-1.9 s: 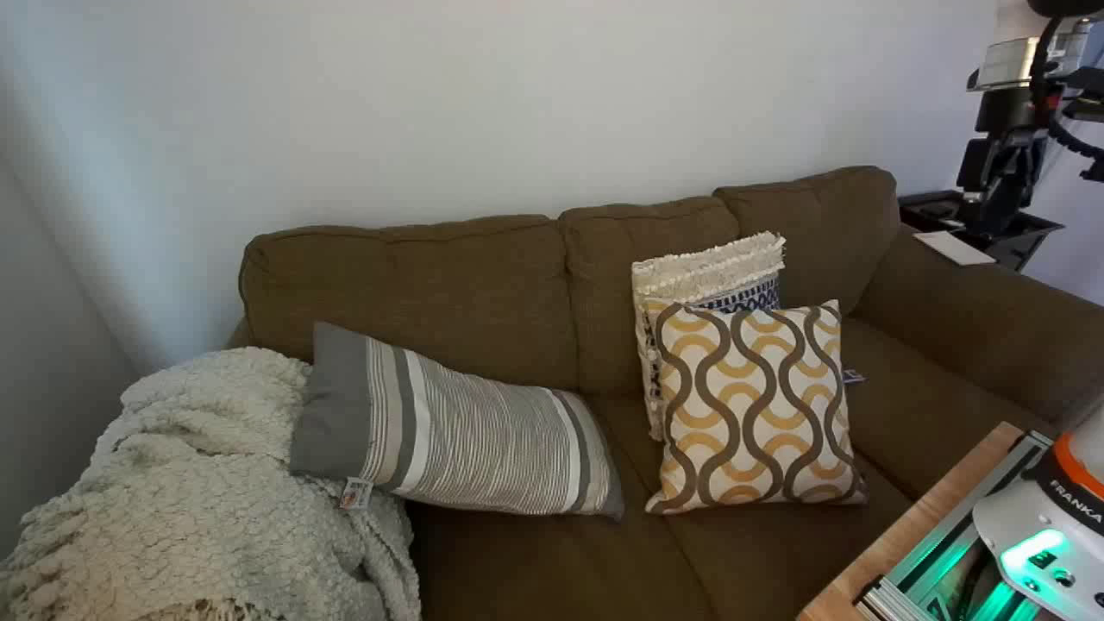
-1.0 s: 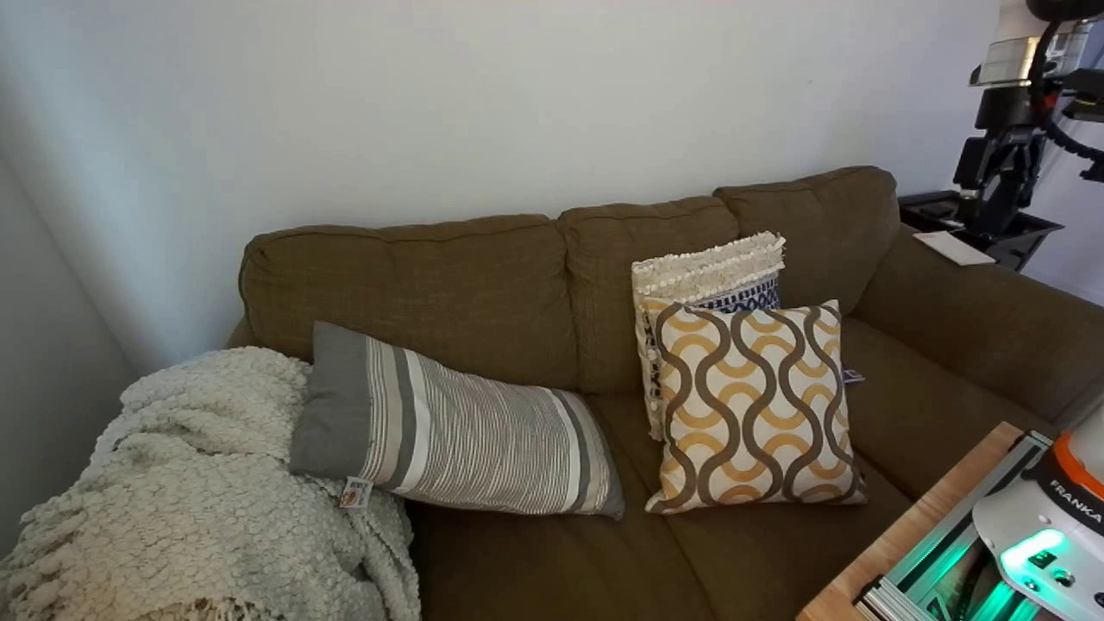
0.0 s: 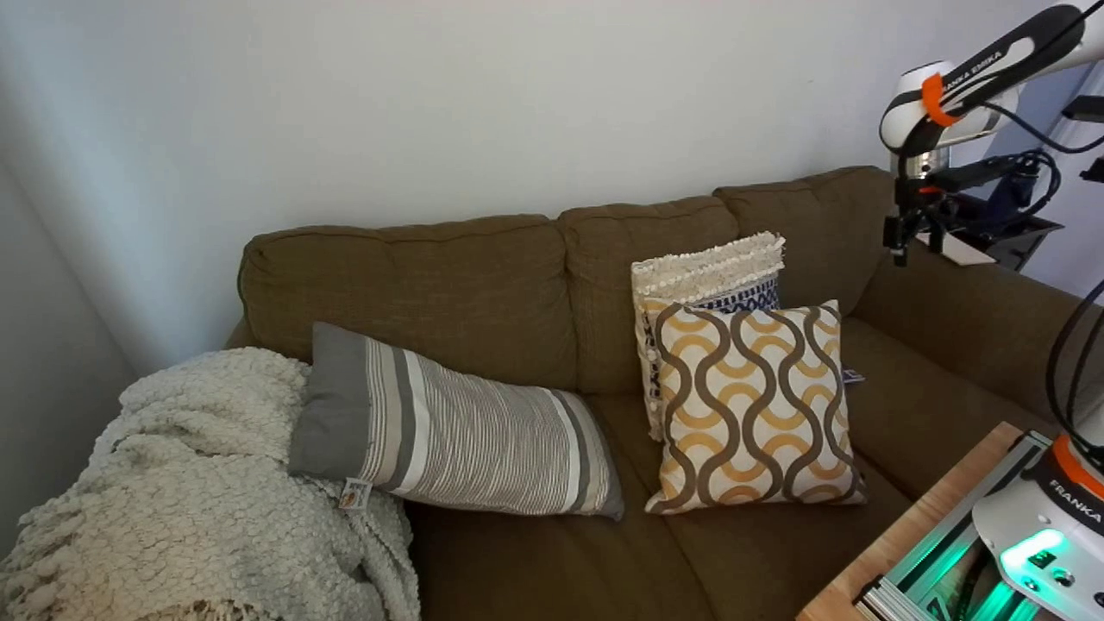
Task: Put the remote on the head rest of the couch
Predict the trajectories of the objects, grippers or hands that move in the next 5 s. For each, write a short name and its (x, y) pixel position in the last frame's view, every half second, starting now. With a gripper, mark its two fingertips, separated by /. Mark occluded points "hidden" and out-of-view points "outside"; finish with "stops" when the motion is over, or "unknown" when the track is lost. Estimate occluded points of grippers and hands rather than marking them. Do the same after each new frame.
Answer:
gripper: (935, 251)/(903, 265) (913, 247)/(883, 259) (891, 294)/(862, 300) (889, 297)/(860, 302) (878, 299)/(847, 303) (869, 318)/(837, 324) (871, 331)/(839, 335) (873, 327)/(850, 337) (871, 330)/(856, 341) (856, 323)/(843, 334) (835, 321)/(826, 331)

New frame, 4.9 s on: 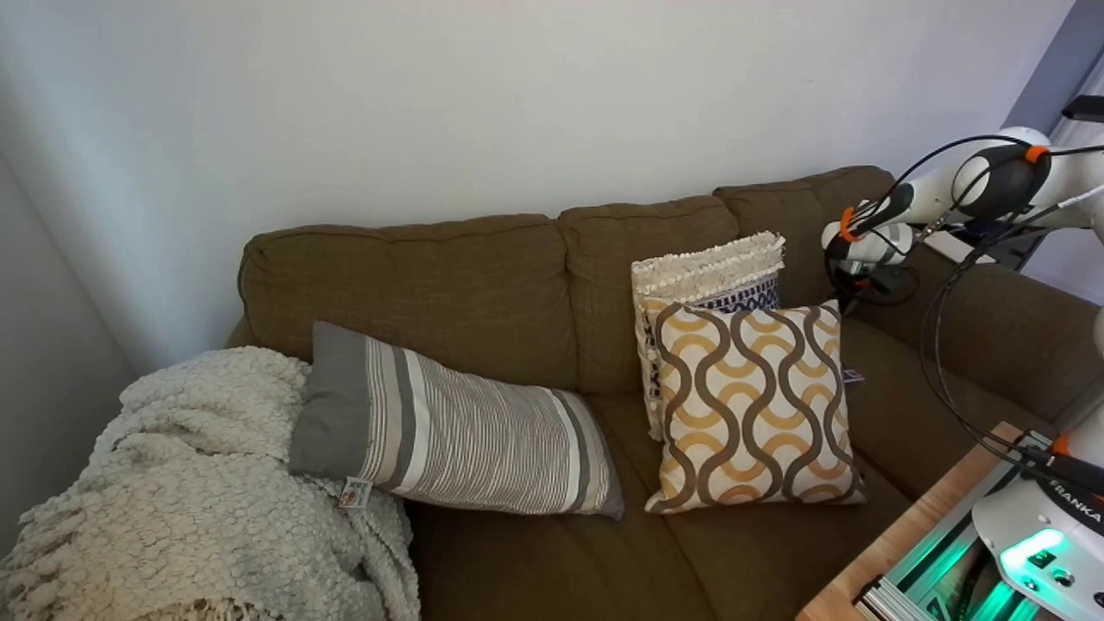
gripper: (837, 319)/(827, 330) (828, 333)/(822, 342) (818, 340)/(812, 351) (810, 348)/(807, 355) (811, 350)/(810, 352) (807, 346)/(798, 354) (803, 348)/(791, 358) (821, 349)/(807, 357) (819, 357)/(810, 362) (821, 328)/(818, 335) (831, 306)/(833, 314)

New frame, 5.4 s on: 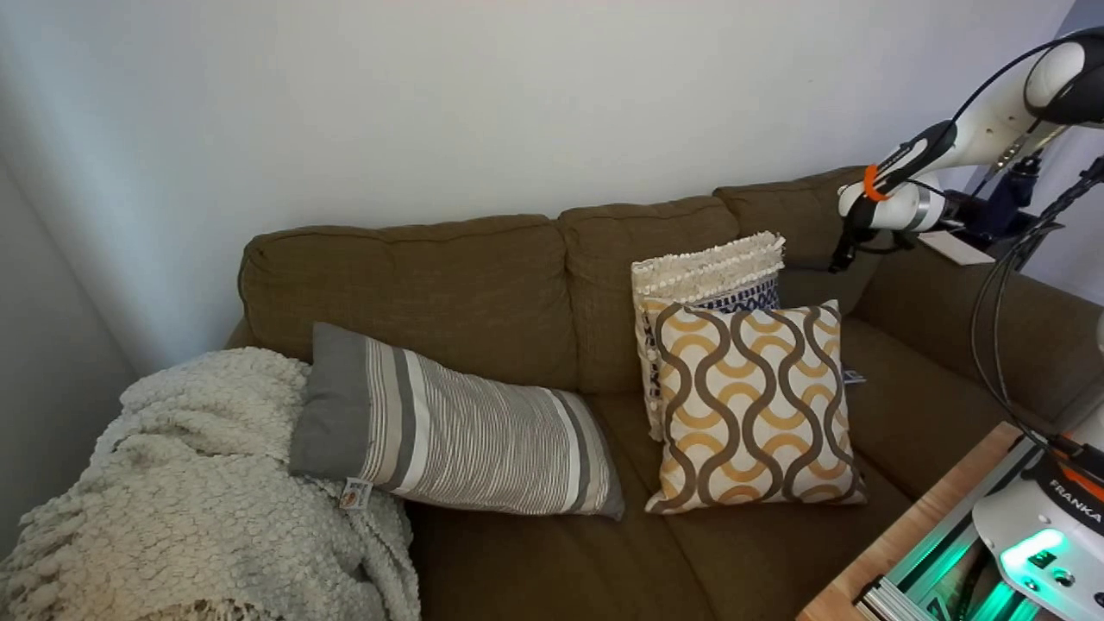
black remote control: (807, 260) (800, 199) (785, 164) (763, 173) (724, 182) (708, 187) (700, 190) (692, 193) (687, 202) stops
gripper: (834, 260)/(832, 272) (842, 193)/(833, 209) (810, 157)/(802, 173) (792, 178)/(784, 192) (750, 193)/(741, 204) (733, 188)/(724, 197) (726, 198)/(714, 204) (714, 200)/(701, 205) (707, 209)/(694, 214) (707, 204)/(687, 211) (711, 162)/(690, 176)

